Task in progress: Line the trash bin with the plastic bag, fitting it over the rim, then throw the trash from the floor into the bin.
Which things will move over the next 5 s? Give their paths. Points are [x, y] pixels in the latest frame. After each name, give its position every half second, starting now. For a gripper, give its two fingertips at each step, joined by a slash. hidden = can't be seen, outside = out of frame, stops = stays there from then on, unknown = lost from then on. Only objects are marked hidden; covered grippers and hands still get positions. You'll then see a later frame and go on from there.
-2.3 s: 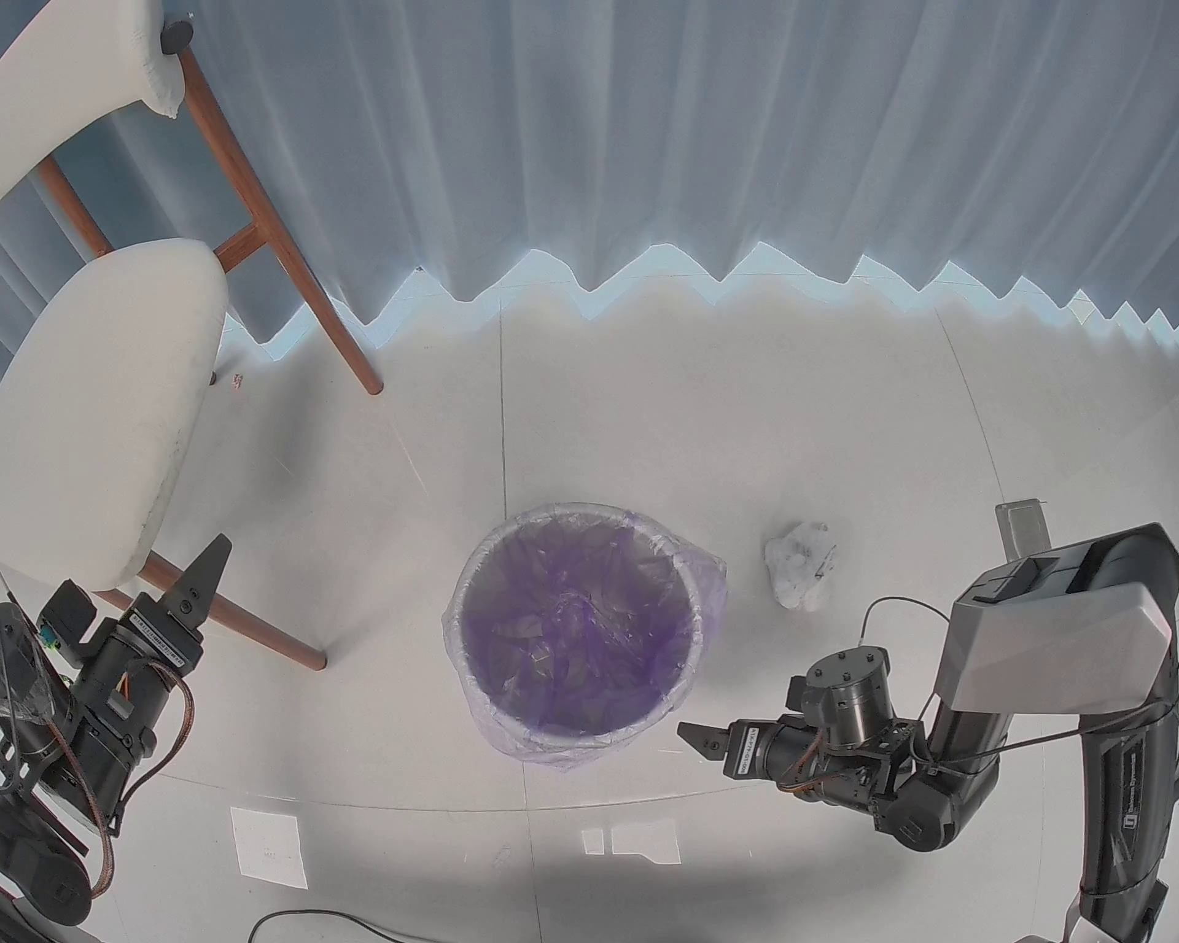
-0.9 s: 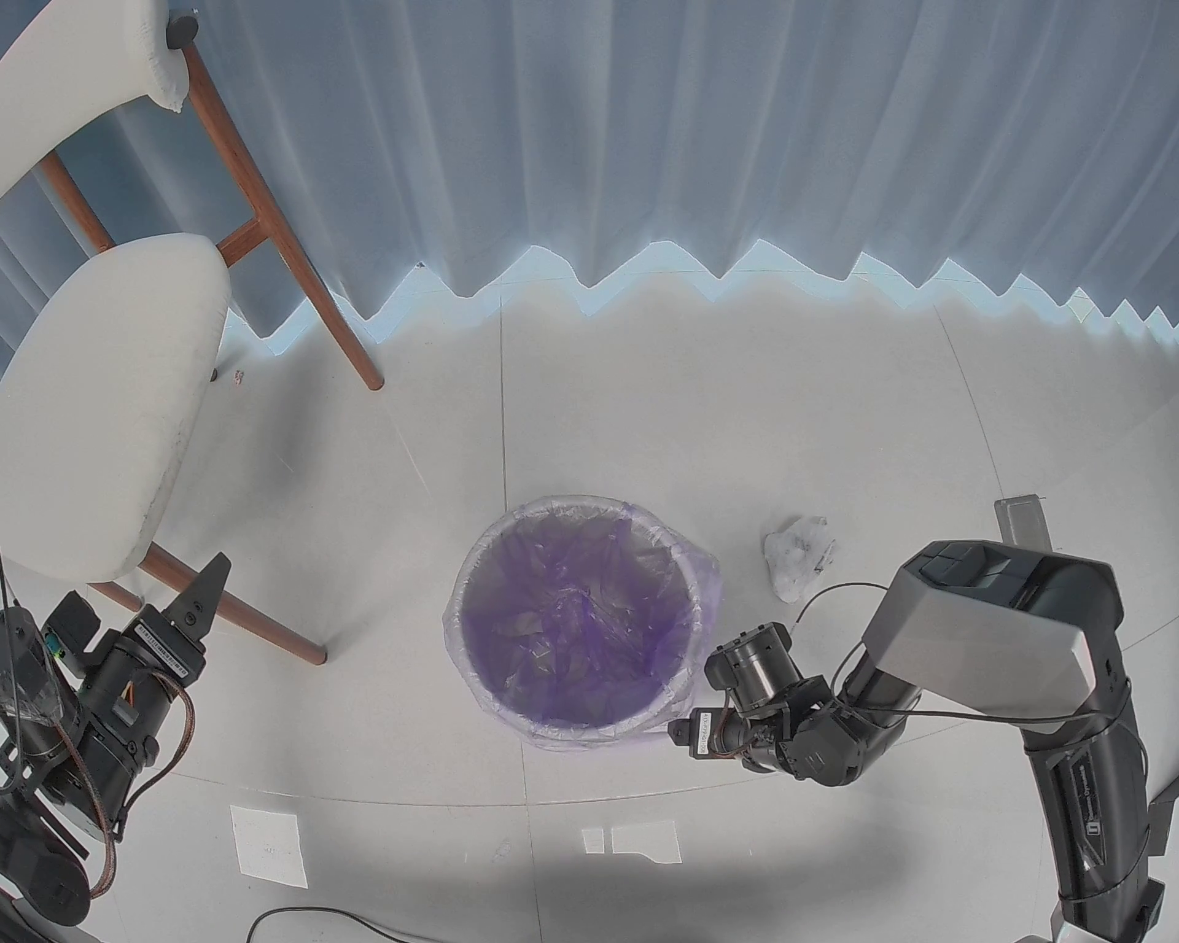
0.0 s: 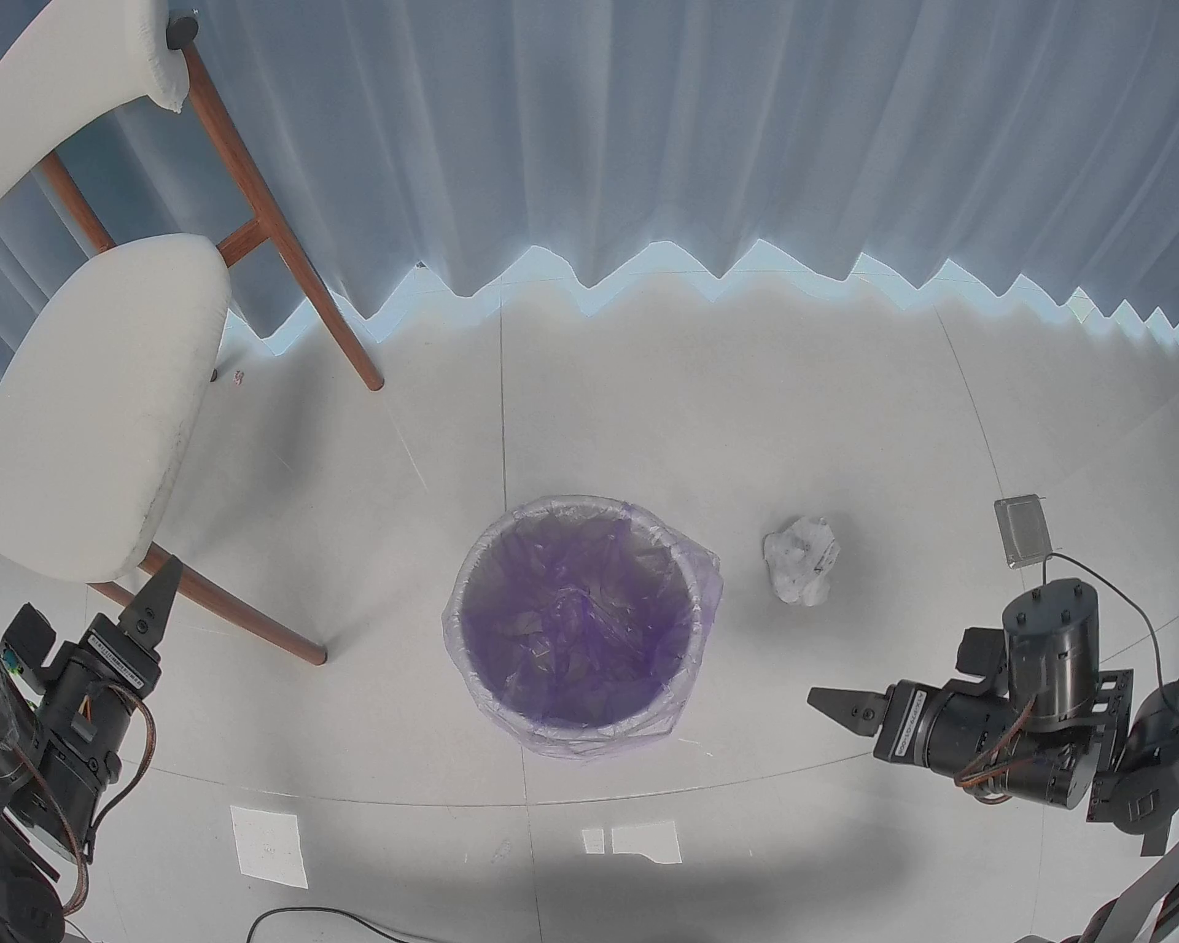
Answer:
gray trash bin: [578, 613] [578, 613] [578, 613] [578, 613] [592, 650] [641, 713] [685, 749] [662, 732] [622, 683] [619, 669] [621, 669]
purple plastic bag: [580, 623] [580, 623] [580, 623] [580, 623] [592, 658] [627, 710] [672, 747] [652, 725] [614, 673] [619, 652] [631, 644]
robot's left gripper: [129, 623]/[177, 566] [73, 622]/[111, 556] [43, 621]/[76, 550] [40, 621]/[73, 550] [37, 622]/[71, 550] [39, 626]/[72, 555] [36, 627]/[68, 556] [36, 628]/[68, 557] [37, 628]/[69, 557] [43, 622]/[79, 555] [73, 615]/[118, 562]
robot's right gripper: [816, 700]/[894, 716] [718, 619]/[801, 672] [647, 652]/[726, 702] [632, 656]/[693, 695] [687, 695]/[699, 698] [719, 681]/[729, 675] [715, 680]/[719, 668] [673, 647]/[677, 635] [621, 601]/[630, 579] [592, 594]/[638, 520] [613, 545]/[672, 477]

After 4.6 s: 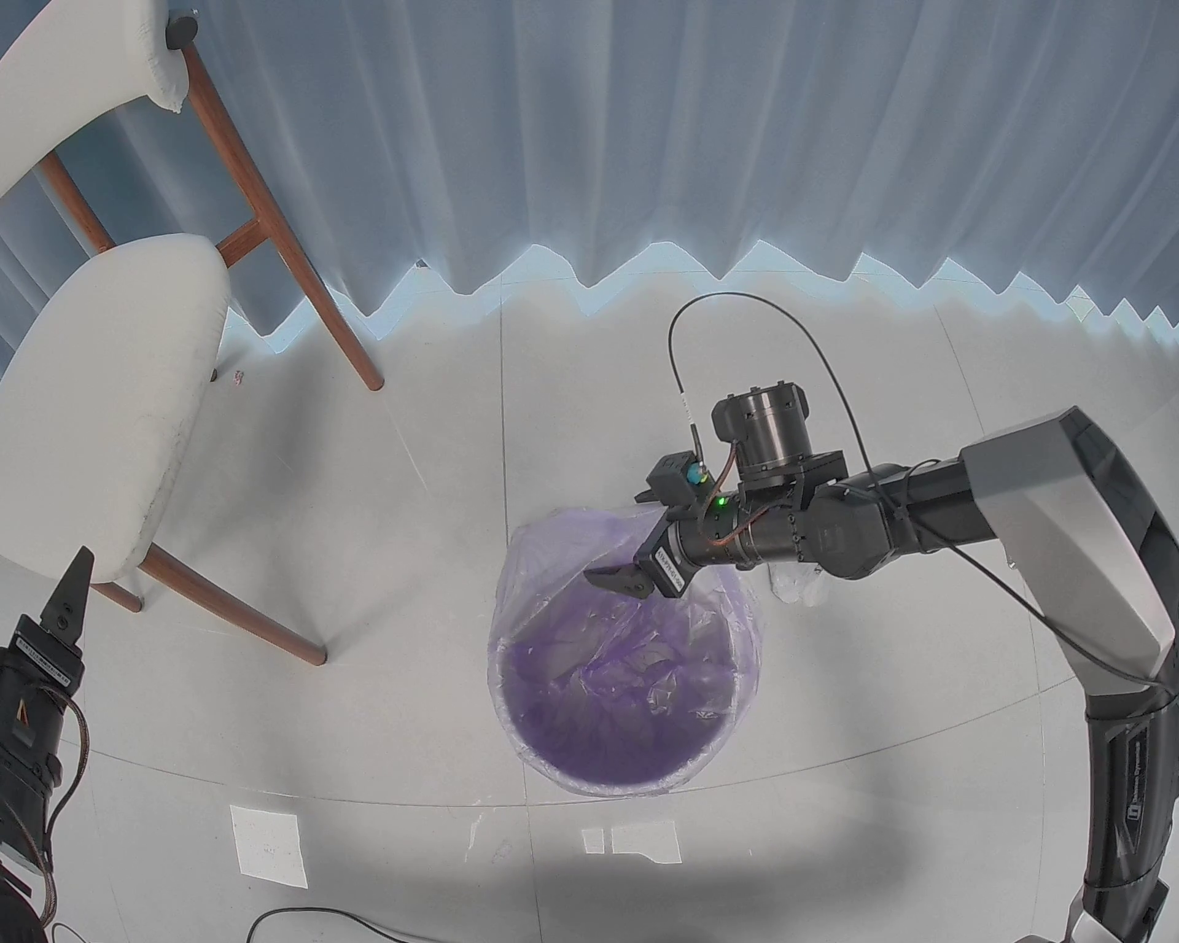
gray trash bin: [621, 669] [621, 669] [621, 669] [621, 669] [621, 669] [621, 669] [624, 660] [638, 619] [652, 578] [615, 580] [592, 585]
purple plastic bag: [623, 650] [634, 643] [619, 661] [619, 665] [619, 664] [619, 662] [622, 653] [638, 611] [654, 569] [614, 573] [584, 577]
robot's left gripper: [50, 619]/[88, 556] [75, 615]/[121, 563] [148, 577]/[197, 543] [413, 513]/[477, 500] [522, 555]/[589, 542] [536, 550]/[603, 538] [528, 570]/[596, 567] [552, 574]/[560, 574] [557, 540]/[566, 539] [506, 554]/[515, 553] [465, 558]/[506, 555]
robot's right gripper: [594, 577]/[644, 506] [605, 537]/[666, 468] [583, 567]/[642, 498] [576, 584]/[637, 516] [575, 597]/[639, 529] [554, 606]/[620, 534] [553, 604]/[619, 532] [565, 543]/[637, 500] [588, 508]/[661, 485] [640, 424]/[703, 439] [703, 444]/[766, 462]

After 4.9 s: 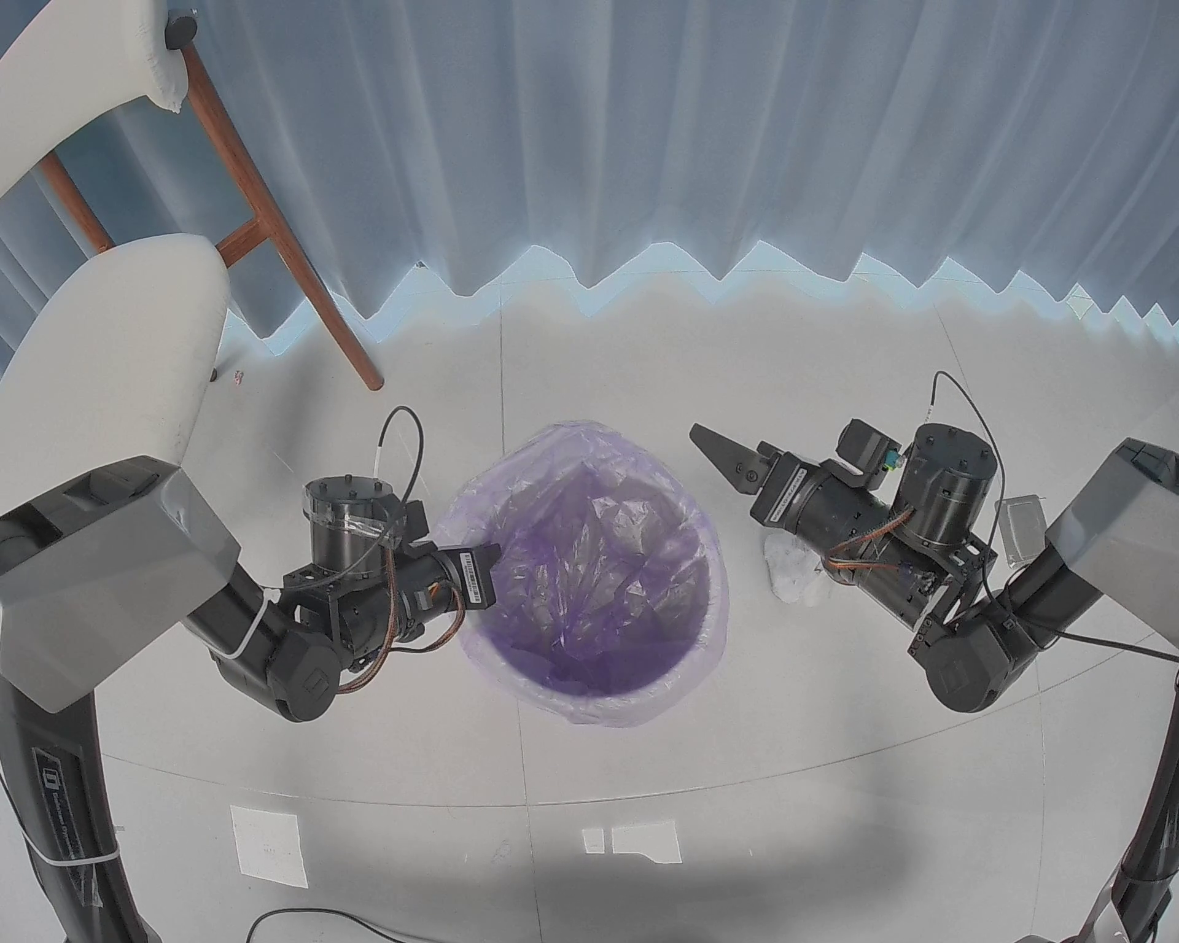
gray trash bin: [595, 584] [580, 591] [580, 591] [571, 599] [593, 605] [623, 631] [632, 652] stops
purple plastic bag: [586, 575] [577, 586] [577, 587] [567, 594] [589, 603] [614, 628] [619, 643] [619, 643] [619, 643] [620, 645] [622, 653]
robot's left gripper: [480, 552]/[496, 551] [424, 576]/[505, 571] [410, 598]/[488, 581] [462, 614]/[473, 612] [486, 661]/[496, 654] [519, 700]/[554, 665] [491, 683]/[566, 609] [394, 615]/[471, 591] [427, 583]/[492, 562] [478, 592]/[534, 576] [500, 601]/[503, 600]
robot's right gripper: [699, 436]/[762, 455] [710, 452]/[772, 469] [715, 451]/[778, 468] [723, 459]/[785, 475] [727, 470]/[788, 484] [727, 476]/[788, 490] [728, 478]/[789, 492] [731, 488]/[793, 501] [731, 497]/[793, 509] stops

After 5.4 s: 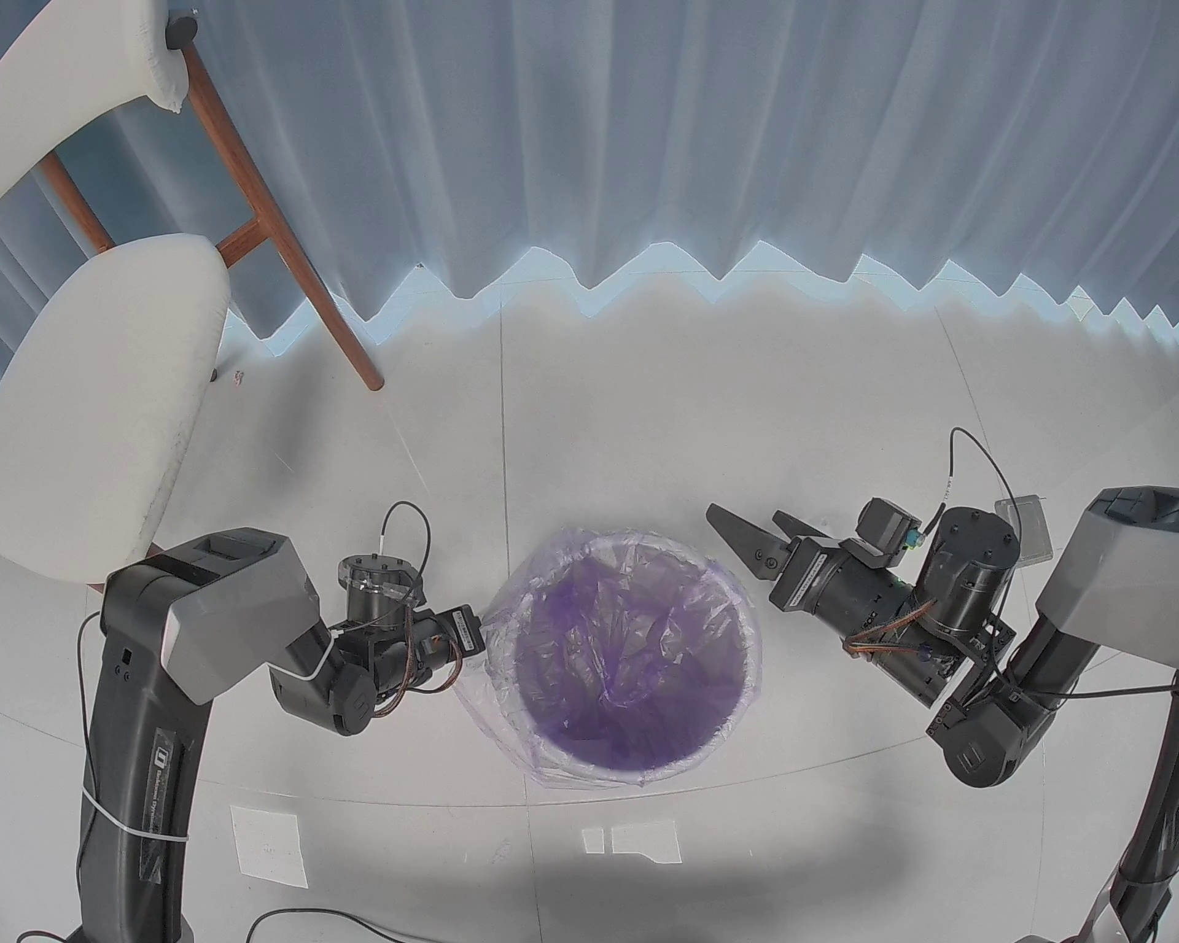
gray trash bin: [632, 652] [632, 652] [632, 649] [627, 611] [650, 601] [671, 608] [674, 610] [674, 610] [673, 571] [695, 548] [752, 566]
purple plastic bag: [617, 658] [617, 658] [616, 653] [611, 614] [629, 604] [647, 610] [650, 611] [650, 613] [650, 573] [673, 545] [731, 549]
crumpled white paper: [799, 560] [799, 560] [799, 557] [794, 530] [807, 522] [821, 526] [823, 527] [823, 527] [823, 527] [823, 527] hidden
robot's left gripper: [475, 623]/[478, 622] [452, 621]/[503, 604] [385, 631]/[447, 606] [272, 584]/[322, 539] [224, 568]/[271, 518] [229, 583]/[276, 536] [220, 589]/[265, 544] [198, 568]/[236, 522] stops
robot's right gripper: [716, 515]/[778, 524] [716, 526]/[780, 532] [754, 581]/[819, 592] [746, 761]/[819, 753] [632, 764]/[711, 748] [620, 749]/[702, 740] [602, 729]/[685, 737] [602, 749]/[688, 758] [616, 710]/[700, 717] [614, 642]/[694, 649] [629, 655]/[709, 668]

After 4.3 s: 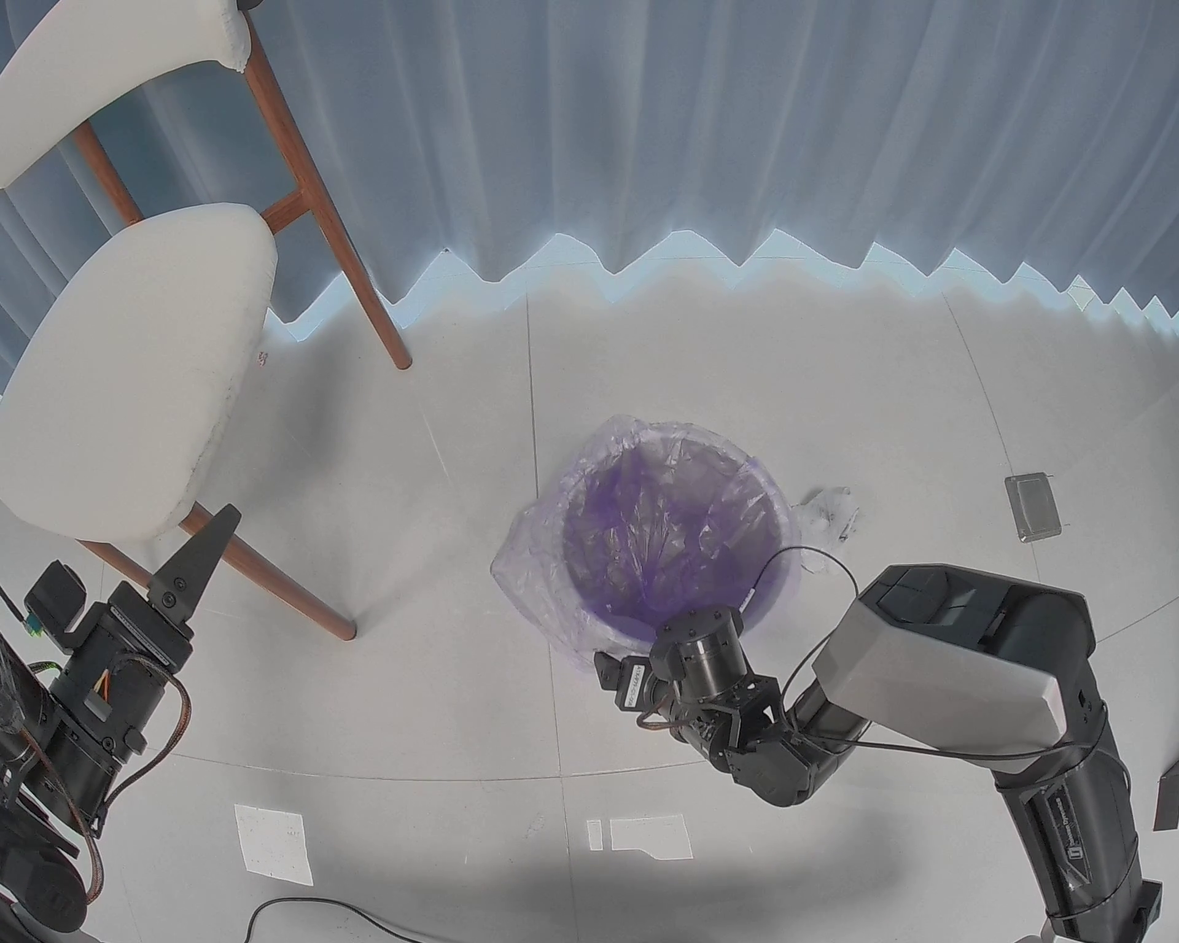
gray trash bin: [672, 541] [729, 559] [785, 576] [842, 593] [812, 589] [741, 663] [777, 717] [813, 745] [848, 767] [882, 788] [872, 792]
purple plastic bag: [650, 543] [708, 547] [766, 551] [823, 554] [822, 558] [720, 705] [749, 748] [782, 780] [816, 808] [849, 836] [843, 839]
crumpled white paper: [823, 527] hidden hidden hidden hidden [855, 527] stops
robot's left gripper: [197, 562]/[233, 517] [197, 562]/[233, 516] [196, 560]/[230, 514] [193, 557]/[226, 512] [192, 556]/[228, 513] [193, 556]/[229, 514] [199, 561]/[237, 520] [266, 624]/[318, 597] [412, 739]/[490, 740] [467, 771]/[549, 772] [480, 766]/[563, 764]
robot's right gripper: [614, 661]/[695, 668] [624, 652]/[703, 659] [634, 665]/[713, 686] [583, 644]/[671, 662] [560, 582]/[651, 597] [586, 516]/[680, 532] [648, 625]/[741, 585] [744, 755]/[819, 688] [870, 722]/[945, 671] [1039, 701]/[1101, 697] [1019, 745]/[1078, 741]

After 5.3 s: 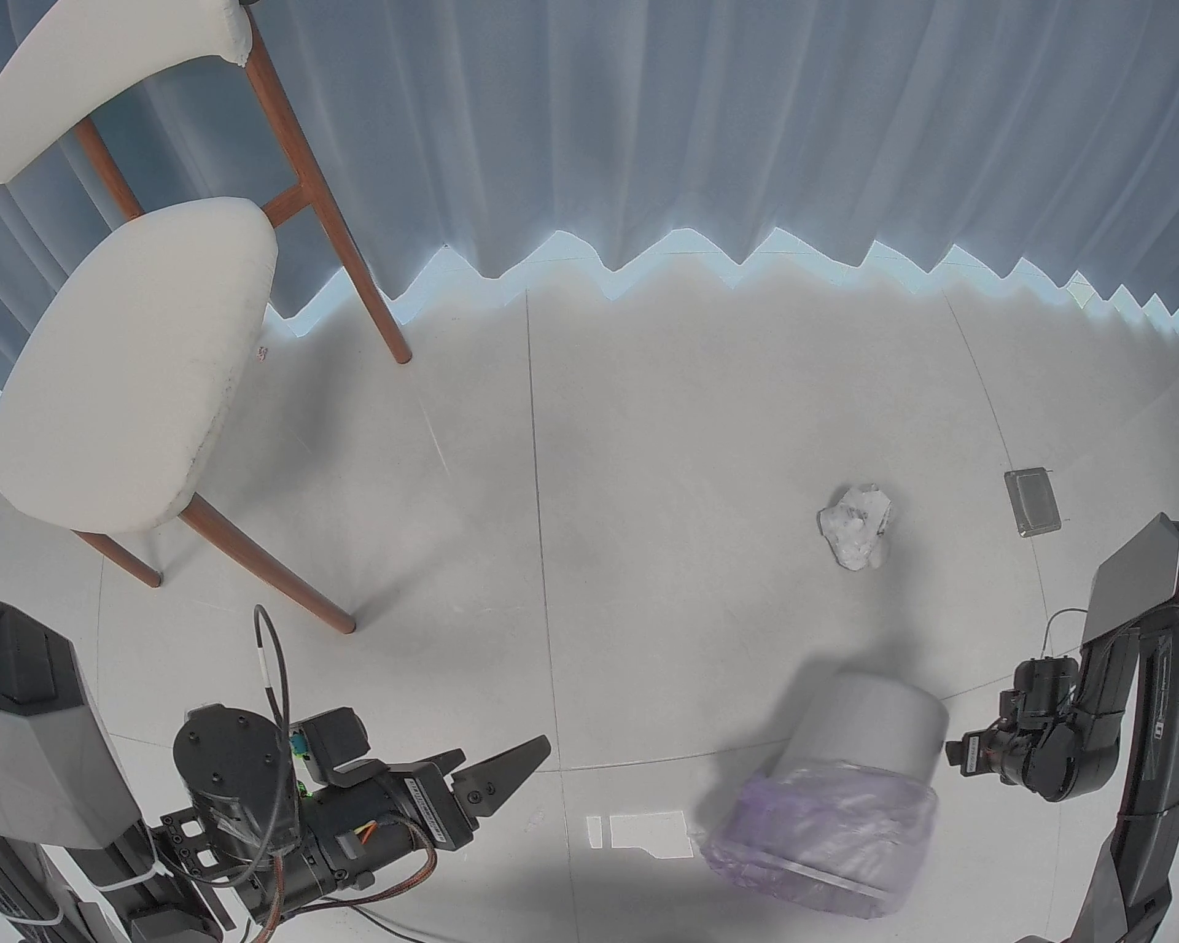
gray trash bin: [847, 788] [713, 713] [635, 611] [556, 510] [543, 496] [531, 514] [520, 555] [505, 661] [522, 594] [516, 597] [529, 576]
purple plastic bag: [820, 836] [680, 761] [595, 647] [510, 534] [505, 537] [501, 557] [498, 589] [451, 654] [498, 611] [497, 613] [514, 584]
robot's left gripper: [463, 755]/[544, 747] [459, 742]/[539, 728] [511, 687]/[584, 660] [539, 629]/[603, 595] [541, 602]/[595, 570] [549, 565]/[557, 560] [549, 565]/[559, 560] [528, 558]/[540, 554] [555, 591]/[574, 587] [534, 573]/[631, 546] [569, 511]/[664, 477]
robot's right gripper: [954, 749]/[1018, 737] [913, 692]/[977, 690] [855, 642]/[920, 639] [830, 627]/[897, 621] [823, 618]/[890, 611] [820, 624]/[887, 616] [819, 627]/[887, 619] [814, 629]/[882, 621] stops

